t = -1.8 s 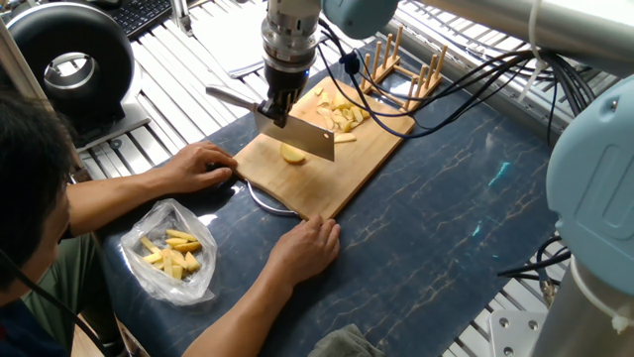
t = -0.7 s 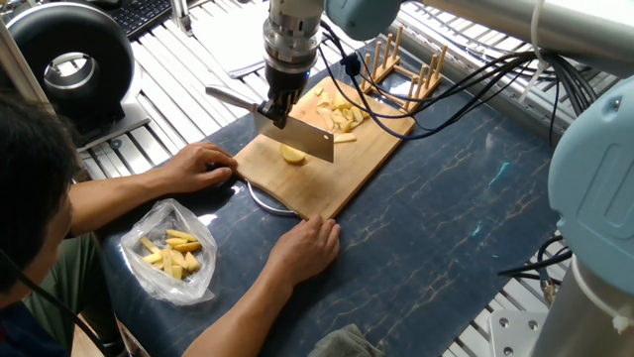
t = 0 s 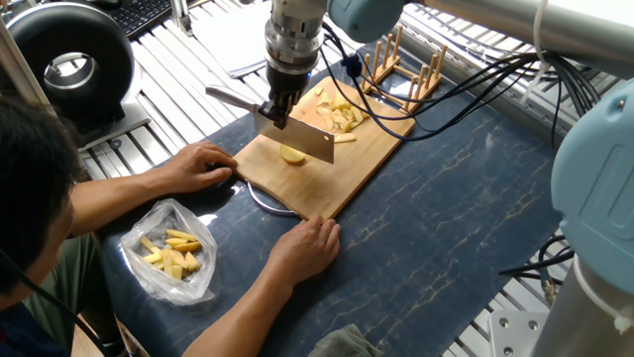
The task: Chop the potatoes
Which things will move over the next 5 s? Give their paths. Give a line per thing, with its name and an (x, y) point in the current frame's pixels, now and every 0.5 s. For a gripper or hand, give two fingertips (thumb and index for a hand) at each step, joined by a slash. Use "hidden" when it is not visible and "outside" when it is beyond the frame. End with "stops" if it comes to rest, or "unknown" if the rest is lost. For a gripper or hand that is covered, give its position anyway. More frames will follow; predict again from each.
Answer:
steel cleaver: (279, 129) (280, 129) (283, 131) (285, 132) (286, 133) (290, 137) (301, 138) (293, 126) (286, 124) (284, 126) (292, 131)
gripper: (279, 126)/(279, 126) (280, 127)/(280, 127) (284, 128)/(284, 128) (288, 130)/(288, 130) (289, 130)/(289, 130) (292, 133)/(292, 133) (297, 138)/(298, 138) (295, 123)/(295, 123) (285, 120)/(285, 119) (282, 124)/(282, 123) (291, 128)/(292, 127)

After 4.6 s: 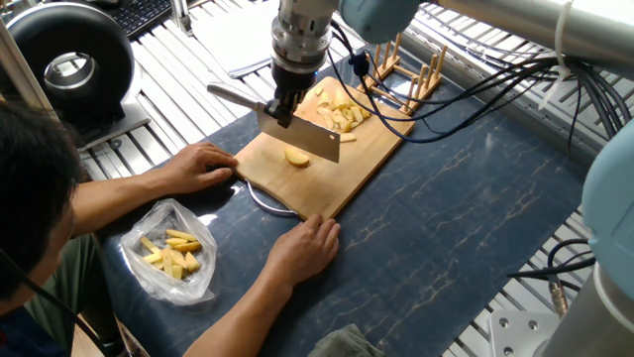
steel cleaver: (284, 127) (294, 132) (300, 137) (302, 139) (301, 142) (300, 143) (300, 141) (300, 135) stops
gripper: (283, 124)/(283, 124) (293, 129)/(294, 128) (300, 134)/(300, 133) (302, 137)/(302, 136) (301, 138)/(302, 138) (304, 143)/(304, 142) (308, 140)/(308, 140) (305, 127)/(305, 127) (300, 125)/(300, 124) (300, 127)/(300, 126) (302, 130)/(303, 130)

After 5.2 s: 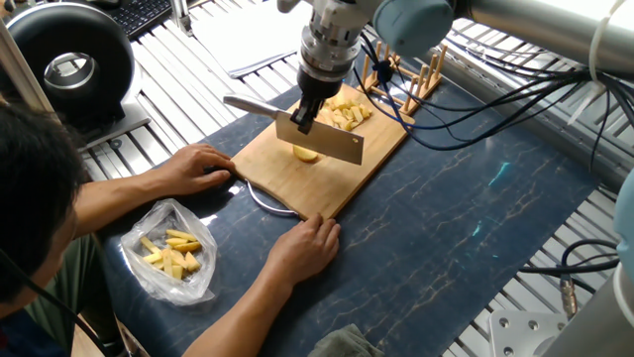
steel cleaver: (303, 134) (303, 135) (303, 136) (305, 139) (308, 140) (301, 130) (294, 121) (290, 122) (289, 120) (287, 119) (283, 120)
hand on the left: (229, 175)/(235, 166) (229, 175)/(235, 166) (229, 175)/(235, 166) (229, 175)/(235, 166) (229, 175)/(235, 166) (229, 175)/(235, 166) (229, 175)/(235, 166) (229, 175)/(235, 166) (229, 175)/(235, 166) (229, 175)/(235, 166) (262, 133)/(267, 148)
gripper: (303, 131)/(303, 131) (303, 132)/(304, 132) (305, 134)/(306, 133) (309, 138)/(310, 137) (311, 138)/(311, 137) (305, 125)/(305, 125) (292, 118)/(292, 117) (289, 118)/(290, 118) (290, 118)/(290, 118) (286, 116)/(286, 116) (281, 117)/(282, 116)

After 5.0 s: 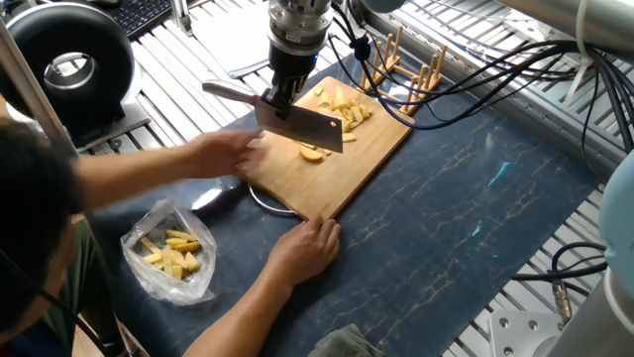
thin potato slice: hidden hidden (291, 161) hidden (344, 164) stops
hand on the left: (262, 133)/(267, 148) (272, 129)/(293, 140) (289, 144)/(299, 153) (316, 160)/(329, 173) (295, 178)/(310, 176) (285, 149)/(303, 151) (285, 133)/(303, 140) (285, 135)/(299, 140) (288, 139)/(299, 141) (306, 157)/(313, 148) (312, 161)/(316, 148)

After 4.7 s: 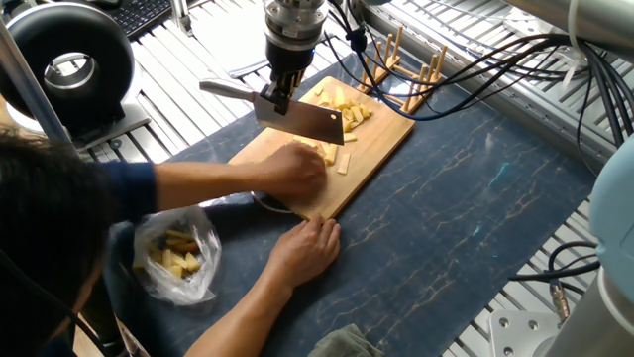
steel cleaver: (281, 114) (282, 113) (283, 112) (284, 111) (286, 118) (289, 126) (293, 132) stops
potato chunk: (311, 153) (310, 151) (296, 155) stops
hand on the left: (313, 164)/(318, 151) (311, 160)/(314, 146) (303, 162)/(302, 150) (264, 170)/(261, 151) (240, 176)/(237, 153) stops
hand on the right: (302, 222)/(317, 217) (302, 222)/(317, 217) (302, 222)/(317, 217) (302, 222)/(317, 217) (302, 222)/(317, 217) (295, 217)/(316, 212) (304, 222)/(324, 217) (307, 221)/(328, 218) stops
gripper: (280, 112)/(280, 112) (280, 112)/(281, 112) (281, 111)/(281, 111) (282, 110)/(282, 109) (283, 115)/(284, 115) (287, 124)/(288, 124) (291, 130)/(291, 129) (295, 134)/(295, 133) stops

